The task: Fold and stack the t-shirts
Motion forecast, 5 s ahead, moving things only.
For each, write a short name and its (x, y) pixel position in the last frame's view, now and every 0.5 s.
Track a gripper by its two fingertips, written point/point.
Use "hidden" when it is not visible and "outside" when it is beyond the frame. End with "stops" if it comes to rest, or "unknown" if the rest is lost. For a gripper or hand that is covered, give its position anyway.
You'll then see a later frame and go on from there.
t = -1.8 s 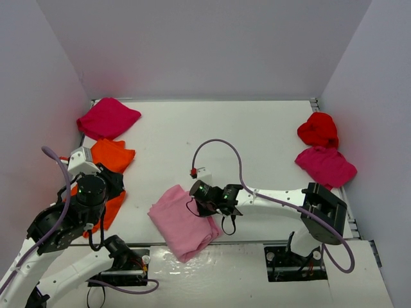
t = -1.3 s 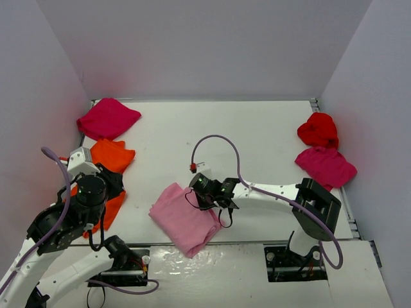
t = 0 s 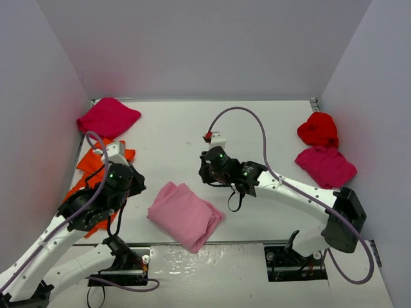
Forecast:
light pink folded t-shirt: (186, 216) (186, 216) (186, 216) (185, 216) (185, 216) (184, 216) (174, 207) (150, 186) (150, 171) (161, 151) (166, 143)
robot's left gripper: (142, 177)/(143, 177) (174, 202)/(175, 201) (180, 212)/(181, 211) (184, 210)/(185, 209) (156, 181)/(165, 177) (117, 194)/(126, 188) (83, 204)/(91, 199) (90, 212)/(99, 207) (95, 213)/(104, 209) (99, 213)/(108, 209) (99, 213)/(108, 209)
robot's right gripper: (199, 174)/(201, 173) (200, 218)/(201, 217) (202, 224)/(204, 223) (201, 225)/(203, 225) (197, 213)/(208, 210) (188, 220)/(190, 218) (168, 217)/(170, 216) (151, 185)/(153, 184) (152, 175)/(153, 174) (168, 154)/(169, 154) (172, 144)/(173, 144)

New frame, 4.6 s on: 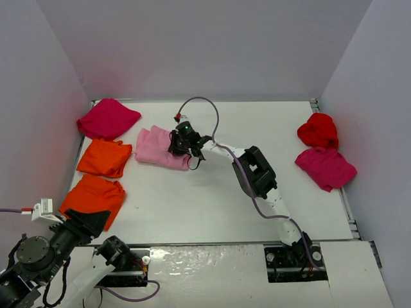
light pink folded t-shirt: (162, 148) (166, 142) (168, 143) (170, 145) stops
robot's left gripper: (99, 213)/(108, 209) (99, 213)/(108, 209) (115, 209)/(124, 207) (115, 210)/(123, 207) (114, 211)/(123, 208) (113, 212)/(121, 209) (114, 213)/(122, 210) (111, 216)/(120, 213) (109, 218)/(118, 215) stops
robot's right gripper: (170, 151)/(171, 151) (172, 145)/(174, 145) (175, 152)/(178, 150) (172, 156)/(174, 155) (175, 158)/(177, 157) (175, 156)/(177, 155) (163, 151)/(165, 151) (162, 157)/(163, 156) (159, 150)/(160, 149) (177, 138)/(179, 137) (191, 153)/(192, 152)

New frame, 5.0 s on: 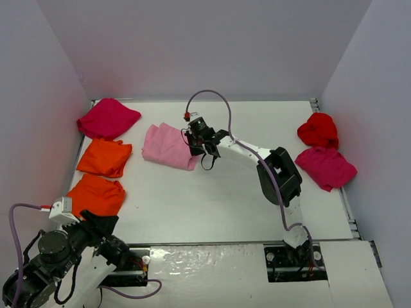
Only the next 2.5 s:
light pink folded t-shirt: (170, 146) (169, 146) (164, 143) (159, 139) stops
robot's left gripper: (107, 218)/(116, 215) (107, 218)/(116, 215) (108, 216)/(117, 213) (108, 216)/(117, 213) (103, 216)/(124, 209) (122, 202)/(143, 195)
robot's right gripper: (190, 152)/(192, 151) (193, 162)/(195, 161) (184, 155)/(186, 154) (179, 147)/(181, 147) (191, 150)/(200, 148) (220, 151)/(239, 150)

